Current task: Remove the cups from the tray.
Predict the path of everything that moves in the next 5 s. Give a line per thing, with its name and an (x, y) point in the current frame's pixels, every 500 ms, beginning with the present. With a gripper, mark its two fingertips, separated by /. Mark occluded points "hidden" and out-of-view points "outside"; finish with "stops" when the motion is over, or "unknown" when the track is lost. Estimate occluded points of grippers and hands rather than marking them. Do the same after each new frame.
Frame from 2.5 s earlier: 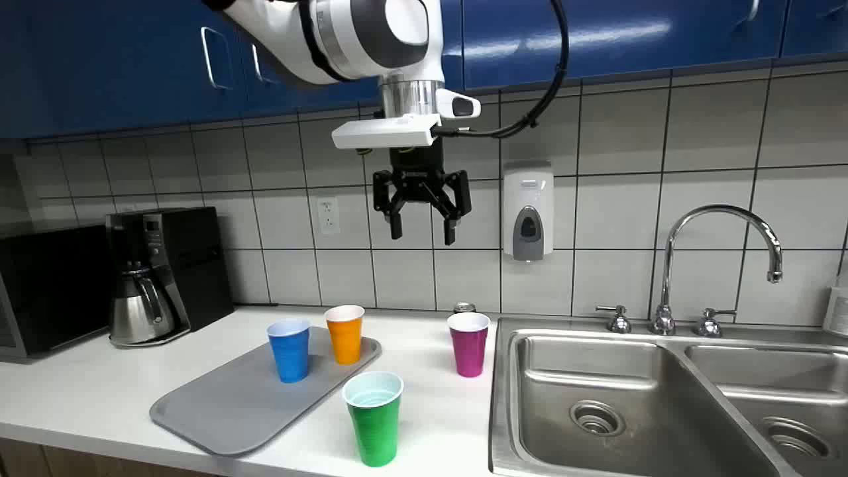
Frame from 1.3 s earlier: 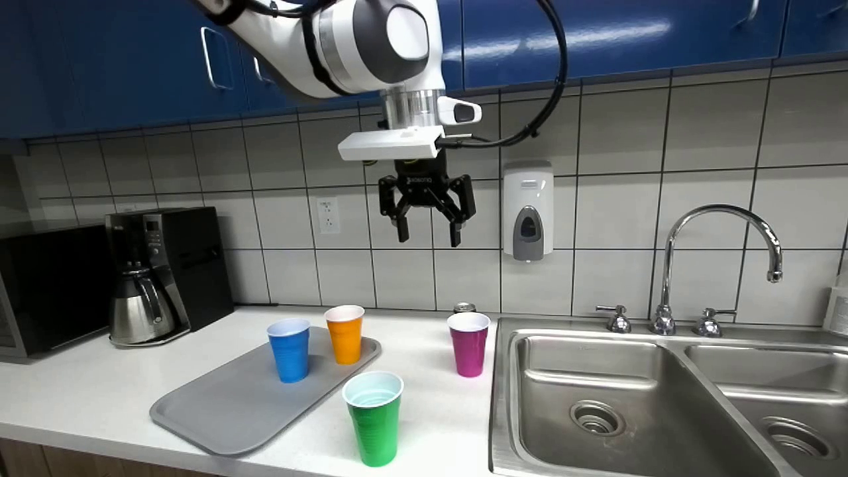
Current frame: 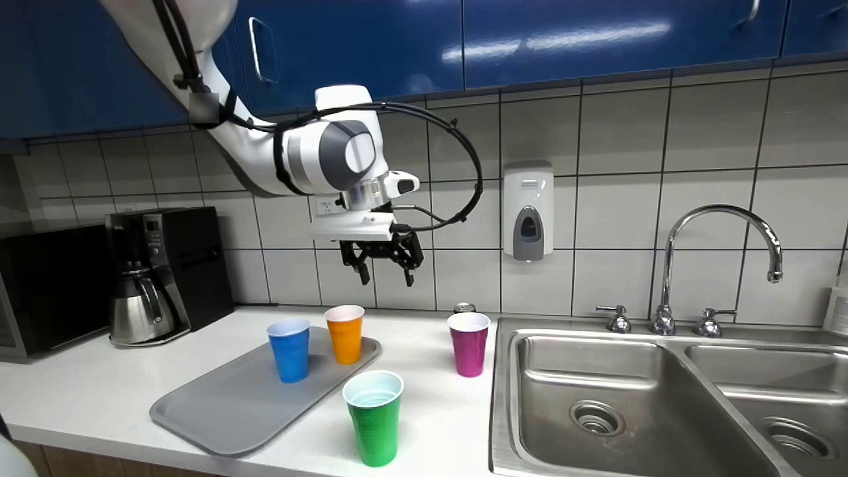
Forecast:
orange cup: (346, 334) (346, 334) (346, 334) (346, 334) (346, 334) (346, 334) (346, 334) (349, 333) (353, 325) (360, 317) (375, 313)
gripper: (410, 283)/(368, 284) (394, 299)/(354, 297) (387, 306)/(350, 302) (382, 311)/(347, 308) (380, 318)/(345, 315) (381, 323)/(347, 320) (372, 327)/(358, 326) (366, 325)/(365, 325) (368, 318)/(367, 318) (376, 308)/(374, 308) (391, 304)/(390, 304)

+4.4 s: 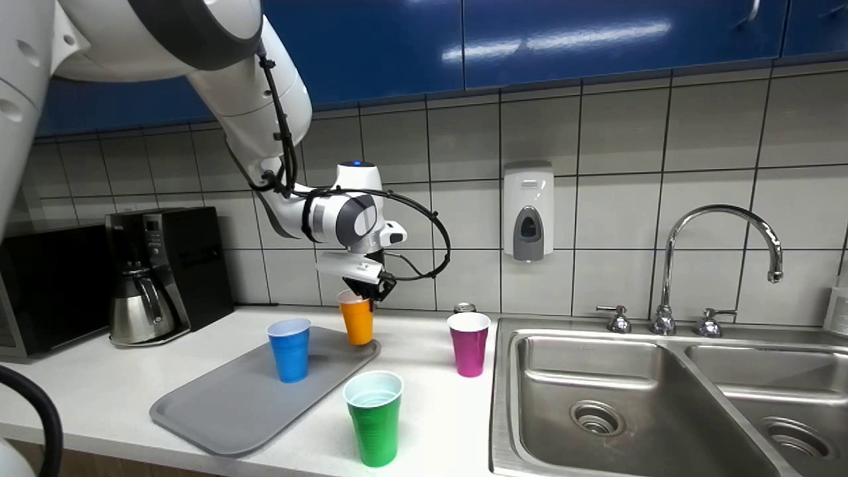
orange cup: (356, 318) (372, 314) (385, 314) (392, 322) (397, 328) stops
gripper: (373, 310)/(372, 310) (388, 304)/(387, 304) (404, 305)/(402, 305) (412, 313)/(411, 313) (413, 322)/(412, 322) (416, 327)/(409, 325) (426, 326)/(400, 321) (433, 320)/(400, 313) (434, 304)/(401, 298) (423, 290)/(389, 284) (396, 283)/(361, 277)

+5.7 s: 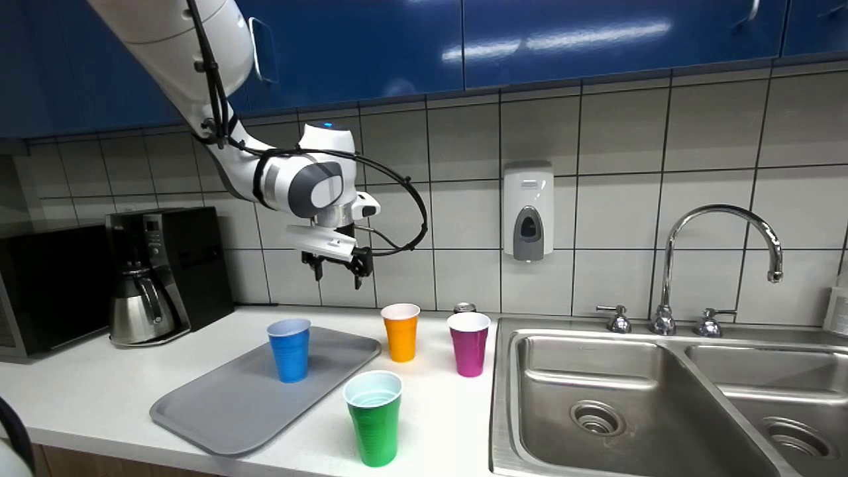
gripper: (358, 286)/(321, 280) (340, 295)/(301, 288) (335, 312)/(294, 307) (330, 321)/(288, 317) (327, 321)/(284, 321) (328, 332)/(285, 335) (328, 335)/(286, 339) (328, 336)/(289, 339) (317, 341)/(301, 343) (309, 340)/(308, 341) (307, 340)/(306, 340)

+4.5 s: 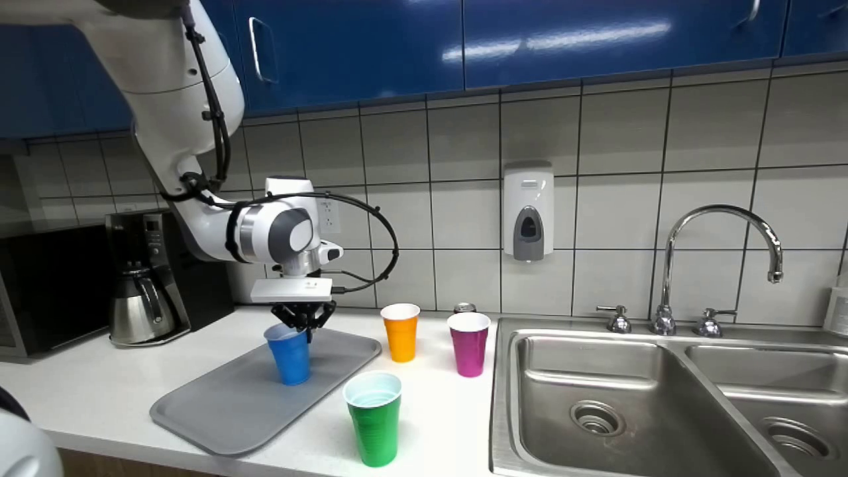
blue cup: (289, 352) (286, 351) (294, 334) (307, 312) (311, 309) (329, 310) (338, 318) (352, 325) (364, 331) (372, 343) (378, 353)
gripper: (310, 341)/(308, 341) (308, 340)/(306, 340) (304, 334)/(303, 334) (326, 304)/(325, 304) (331, 301)/(329, 301) (349, 303)/(347, 302) (359, 310)/(357, 310) (374, 316)/(372, 316) (385, 322)/(383, 322) (393, 334)/(392, 334) (399, 345)/(398, 345)

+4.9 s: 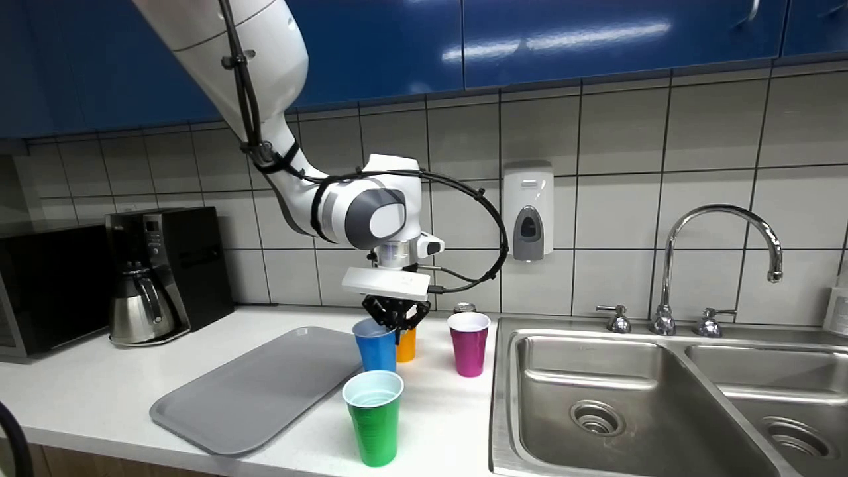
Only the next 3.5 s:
blue cup: (376, 351) (383, 359) (387, 364) stops
gripper: (398, 343)/(397, 343) (403, 350)/(401, 350) (414, 354)/(399, 352) (428, 349)/(390, 345) (433, 335)/(391, 332) (430, 318)/(388, 316) (414, 302)/(372, 301) (388, 294)/(344, 293)

